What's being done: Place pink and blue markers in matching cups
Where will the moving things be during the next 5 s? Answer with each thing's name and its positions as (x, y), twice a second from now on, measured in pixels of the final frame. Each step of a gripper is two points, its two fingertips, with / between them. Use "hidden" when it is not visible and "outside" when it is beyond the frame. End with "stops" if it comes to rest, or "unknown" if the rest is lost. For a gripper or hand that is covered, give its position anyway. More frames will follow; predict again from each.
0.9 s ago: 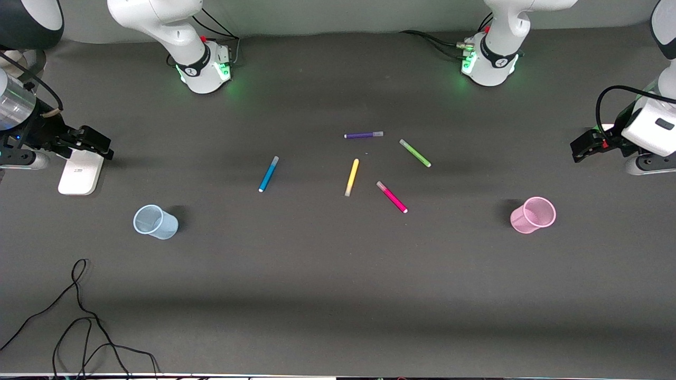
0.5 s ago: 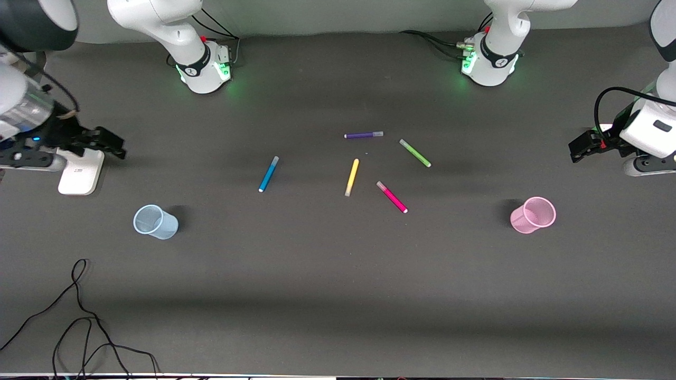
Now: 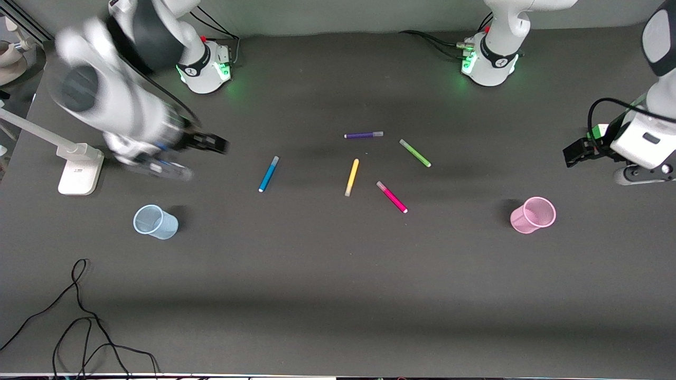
blue marker: (268, 174) (268, 174) (268, 174) (268, 174) (263, 173) (243, 176) (202, 195) (161, 213) (139, 224) (148, 224) (151, 226)
robot's left gripper: (569, 164)/(612, 159) (503, 199)/(539, 192) (436, 218)/(464, 204) (393, 207)/(415, 189) (373, 198)/(389, 182) (377, 191)/(381, 187) (386, 191)/(386, 191) (400, 198)/(408, 189) (375, 199)/(392, 182) (379, 195)/(387, 187) (381, 194)/(384, 190)
robot's right gripper: (191, 145)/(224, 150) (242, 167)/(269, 175) (247, 173)/(270, 183) (251, 178)/(269, 186) (258, 182)/(262, 184) (228, 186)/(233, 187) (146, 199)/(152, 200) (123, 231)/(130, 231) (135, 235)/(142, 235) (135, 232)/(146, 231) (122, 230)/(154, 228)

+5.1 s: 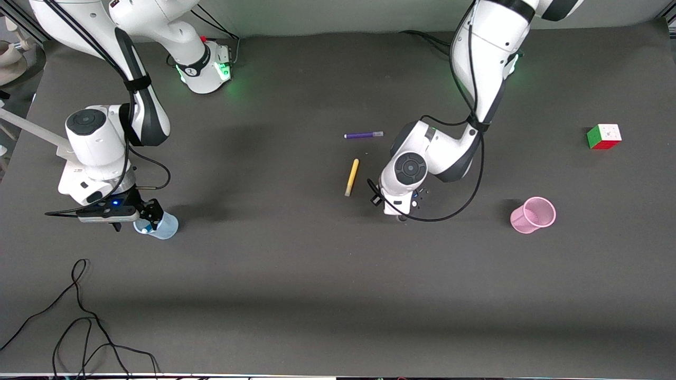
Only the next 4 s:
pink marker: hidden (474, 201) (508, 204) (543, 207) (549, 199) (535, 201) (531, 212) stops
robot's left gripper: (382, 194)/(385, 191) (465, 192)/(469, 188) (566, 189)/(569, 185) (552, 205)/(553, 200) (548, 193)/(548, 189) (538, 191)/(538, 187) (549, 205)/(549, 186) (566, 197)/(587, 179) (571, 182)/(606, 169)
robot's right gripper: (120, 229)/(154, 228) (108, 227)/(143, 228) (106, 213)/(140, 216) (76, 169)/(112, 170) (69, 161)/(108, 159) (80, 169)/(119, 167) (79, 166)/(118, 165) (83, 166)/(122, 165) (89, 171)/(127, 169)

